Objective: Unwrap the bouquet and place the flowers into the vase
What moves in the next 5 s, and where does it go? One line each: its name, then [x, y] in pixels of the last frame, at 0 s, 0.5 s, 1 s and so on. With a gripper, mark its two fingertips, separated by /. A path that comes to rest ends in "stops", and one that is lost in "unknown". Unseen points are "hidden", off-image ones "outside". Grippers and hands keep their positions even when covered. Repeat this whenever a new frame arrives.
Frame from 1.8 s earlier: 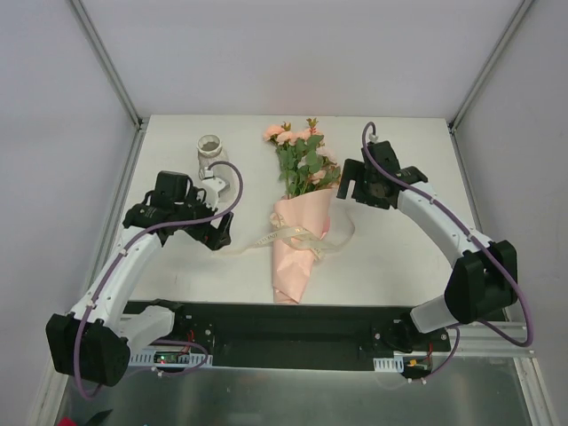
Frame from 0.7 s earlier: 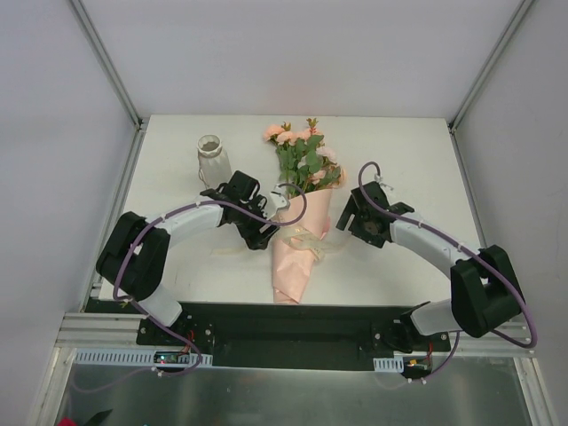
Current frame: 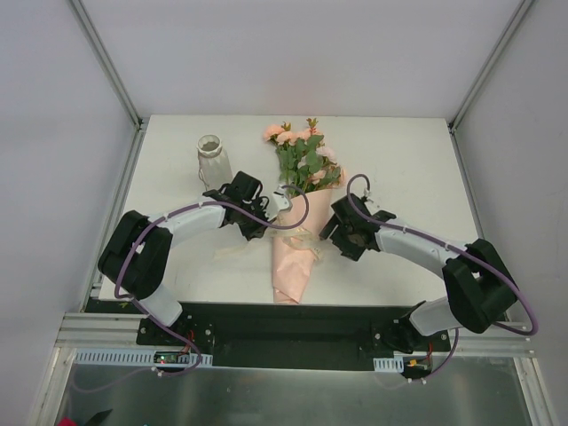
cream ribbon: [293, 238] [292, 237] [293, 236] [299, 238] [306, 243] [312, 243] stops
pink wrapping paper: [299, 241] [299, 241] [299, 241] [299, 241] [299, 241] [299, 241] [299, 241] [302, 239] [306, 234] [311, 231] [313, 230]
orange-peach rose stem: [312, 202] [312, 202] [312, 202] [312, 202] [312, 202] [312, 202] [312, 202] [314, 200] [316, 196] [319, 193] [320, 193]
robot's left gripper: [262, 233]/[263, 235] [260, 229]/[260, 231] [232, 217]/[233, 218] [164, 210]/[190, 226] [151, 213]/[180, 228] [151, 218]/[181, 231] [153, 224]/[183, 238] [155, 224]/[184, 238] [154, 222]/[184, 236] [153, 213]/[184, 227] [155, 212]/[185, 226]
robot's right gripper: [323, 238]/[342, 252] [332, 245]/[334, 247] [373, 221]/[373, 221] [433, 224]/[436, 228] [345, 213]/[380, 208] [285, 282]/[298, 252] [276, 291]/[284, 262] [278, 283]/[285, 256] [281, 254]/[300, 234] [303, 257]/[337, 250] [308, 260]/[333, 241]

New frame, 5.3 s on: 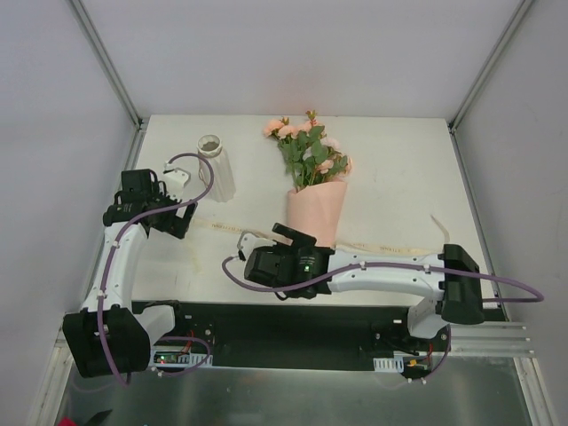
pink wrapping paper: [313, 230] [313, 230] [313, 230] [306, 227] [311, 229] [331, 240] stops
robot's right gripper: [287, 266]/[301, 236] [297, 278]/[300, 246] [298, 260]/[298, 232] [273, 215]/[291, 193] [331, 198]/[369, 197] [371, 188]/[407, 203] [349, 220]/[374, 229] [340, 219]/[344, 220] [334, 203]/[361, 207] [341, 225]/[368, 228] [337, 220]/[337, 220]

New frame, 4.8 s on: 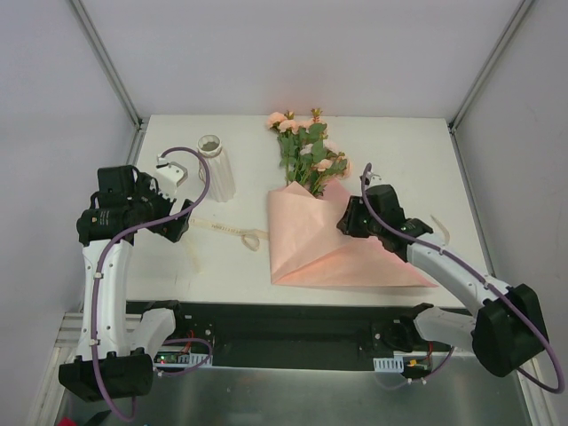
pink wrapping paper: [333, 241] [327, 241] [319, 239] [318, 238] [305, 240] [300, 241] [300, 241] [300, 241] [300, 240] [301, 242] [299, 254]
robot's left gripper: [157, 206]/[187, 225] [157, 206]/[188, 223] [132, 191]/[170, 205] [130, 193]/[169, 208] [124, 189]/[165, 205] [143, 197]/[179, 215] [151, 203]/[184, 221] stops
robot's right gripper: [338, 225]/[344, 225] [294, 208]/[294, 208] [199, 220]/[221, 210] [243, 187]/[266, 181] [196, 218]/[217, 210] [294, 155]/[316, 156] [306, 196]/[323, 196] [311, 212]/[324, 213] [316, 210]/[316, 210] [297, 228]/[298, 228] [292, 296]/[292, 295]

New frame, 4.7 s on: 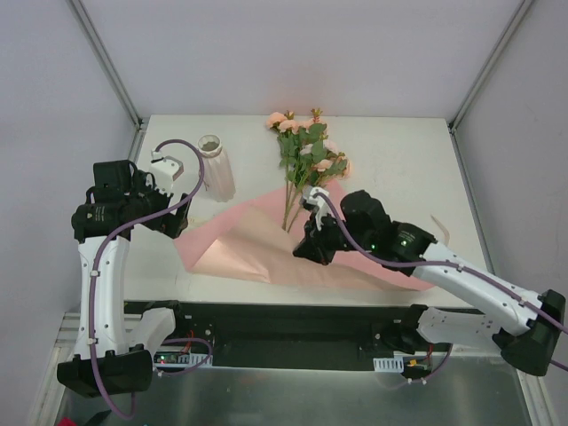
pink wrapping paper: [301, 243] [298, 263] [295, 284] stops
orange-peach rose stem: [314, 193] [314, 193] [314, 193] [314, 193] [314, 193] [314, 193] [316, 196] [323, 136] [263, 67] [229, 60] [214, 75]
robot's left gripper: [155, 205]/[186, 222] [155, 203]/[187, 220] [155, 200]/[186, 217] [161, 210]/[191, 227] [164, 209]/[194, 224] [159, 210]/[190, 224] [158, 209]/[189, 224] [154, 206]/[186, 220] [144, 197]/[177, 204] [152, 198]/[183, 207] [151, 199]/[182, 208]
robot's right gripper: [293, 253]/[294, 252] [294, 322]/[296, 314] [305, 320]/[317, 285] [291, 195]/[321, 193] [299, 193]/[316, 197] [301, 198]/[311, 202] [308, 204]/[309, 204] [317, 172]/[317, 173] [241, 58]/[242, 58] [215, 62]/[216, 62] [214, 64]/[215, 64]

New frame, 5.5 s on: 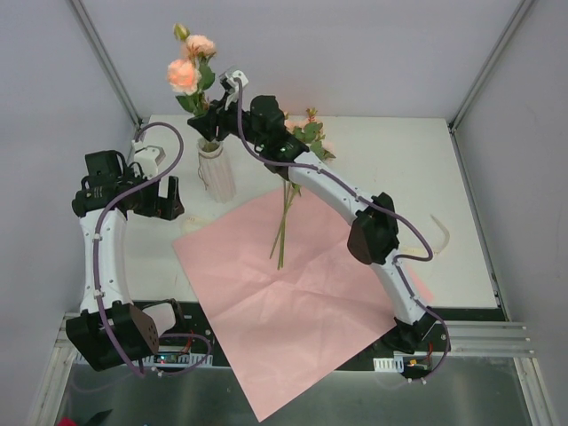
orange-peach rose stem: [197, 91] [184, 120] [176, 138] stops
pale pink rose stem: [304, 175] [304, 175] [304, 175] [304, 175] [304, 175] [304, 176] [301, 145] [267, 72] [221, 40] [215, 48] [204, 79]
robot's left gripper: [152, 201]/[183, 208] [154, 206]/[185, 212] [158, 220]/[188, 226] [160, 233]/[189, 242] [162, 245]/[190, 254] [159, 243]/[188, 251] [157, 236]/[186, 245] [157, 238]/[186, 245] [155, 239]/[183, 244] [156, 240]/[184, 245] [150, 237]/[179, 244]
robot's right gripper: [189, 121]/[198, 113] [221, 150]/[242, 138] [279, 188]/[291, 184] [296, 193]/[305, 192] [293, 189]/[303, 190] [299, 190]/[300, 190] [308, 167]/[309, 167] [258, 72]/[259, 72] [217, 51]/[218, 50] [213, 62]/[214, 62] [201, 93]/[202, 92]

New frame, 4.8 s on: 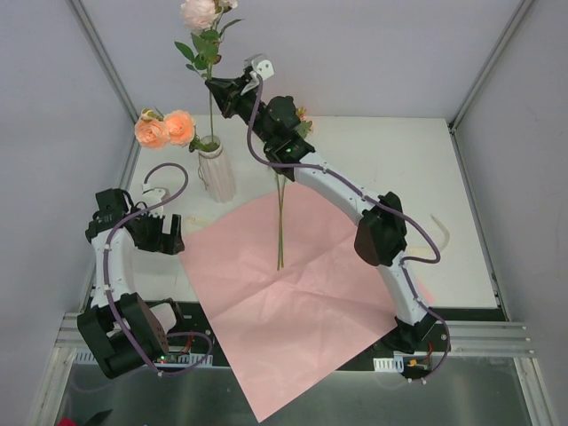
orange-peach rose stem: [176, 139] [174, 140] [190, 145] stops
pale pink rose stem: [209, 64] [194, 111] stops
peach rose stem with bud: [290, 162] [290, 162] [290, 162] [290, 162] [290, 162] [291, 163] [293, 163] [296, 136] [278, 106] [258, 76] [239, 45]
robot's left gripper: [154, 240]/[183, 246] [149, 235]/[178, 243] [148, 235]/[178, 243] [146, 235]/[176, 243] [146, 234]/[176, 242] [144, 232]/[175, 240] [142, 229]/[173, 239] [144, 229]/[175, 238] [148, 231]/[178, 238] [146, 234]/[176, 243] [147, 240]/[175, 253]
robot's right gripper: [207, 81]/[208, 80] [197, 142]/[217, 128] [253, 140]/[271, 132] [282, 181]/[295, 178] [282, 176]/[292, 175] [283, 173]/[289, 172] [289, 177]/[291, 177] [293, 152]/[294, 152] [263, 30]/[263, 30] [238, 25]/[239, 25] [236, 28]/[237, 28]

